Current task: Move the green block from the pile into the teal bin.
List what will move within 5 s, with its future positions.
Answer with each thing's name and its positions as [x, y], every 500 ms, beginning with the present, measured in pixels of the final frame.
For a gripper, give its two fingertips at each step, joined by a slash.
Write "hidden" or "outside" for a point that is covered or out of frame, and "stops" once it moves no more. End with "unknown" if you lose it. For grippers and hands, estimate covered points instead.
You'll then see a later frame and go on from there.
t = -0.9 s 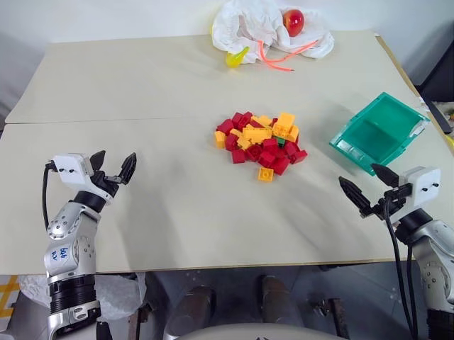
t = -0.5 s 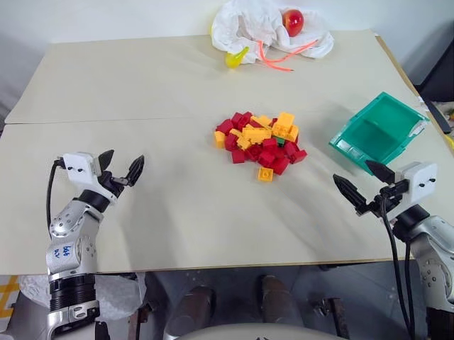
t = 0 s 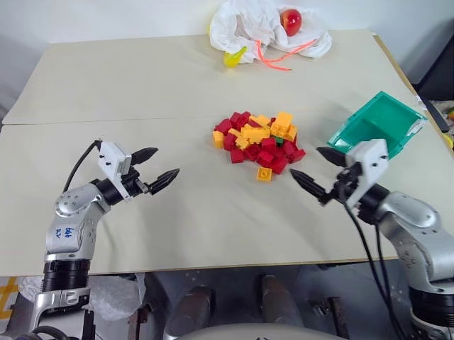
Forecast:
green block: [278, 140] [274, 140] hidden [262, 131] hidden [260, 138] [263, 134] [262, 131] [259, 132] [262, 125] [332, 98]
long yellow block: [255, 133] [251, 132] hidden [254, 129] [245, 132] [230, 158] [228, 166] stops
yellow cube block: [283, 120] [279, 119] [274, 119] hidden [286, 102] hidden [291, 104] hidden hidden hidden hidden
rectangular yellow block: [284, 131] [280, 130] [275, 128] [282, 128] hidden hidden [289, 135] [286, 134] stops
red cube block: [297, 155] hidden hidden [282, 159] [282, 161] [285, 161] stops
small square yellow block: [264, 174] [261, 174] [256, 173] [251, 172] [248, 171] [251, 170] [253, 170] [251, 170] [249, 169] [250, 172] [252, 173]
left gripper: [158, 149]/[179, 169] [177, 159]/[187, 191] [172, 150]/[186, 180] [173, 145]/[188, 177] [171, 146]/[187, 177] [171, 148]/[187, 179] [175, 147]/[190, 179] [179, 147]/[193, 179] [179, 148]/[193, 180] [182, 144]/[196, 176] [206, 131]/[218, 164]
right gripper: [289, 169]/[316, 148] [258, 152]/[263, 145] [237, 134]/[240, 130] [265, 128]/[268, 124] [258, 128]/[261, 124] [251, 131]/[255, 127] [262, 126]/[273, 109] [254, 136]/[262, 114] [250, 140]/[255, 119] [254, 129]/[263, 110] [321, 103]/[333, 85]

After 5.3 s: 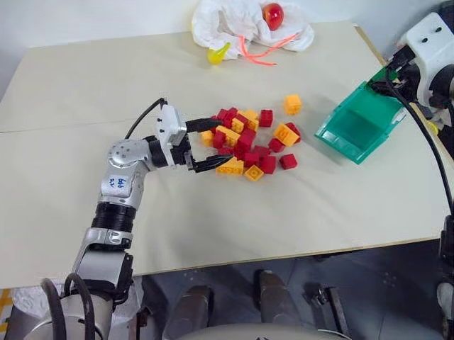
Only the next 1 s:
green block: [383, 79] [369, 116] hidden
left gripper: [223, 122]/[233, 157] [232, 118]/[241, 153] [206, 129]/[218, 160]
right gripper: [370, 85]/[385, 68] [361, 104]/[375, 83] [326, 135]/[341, 110]

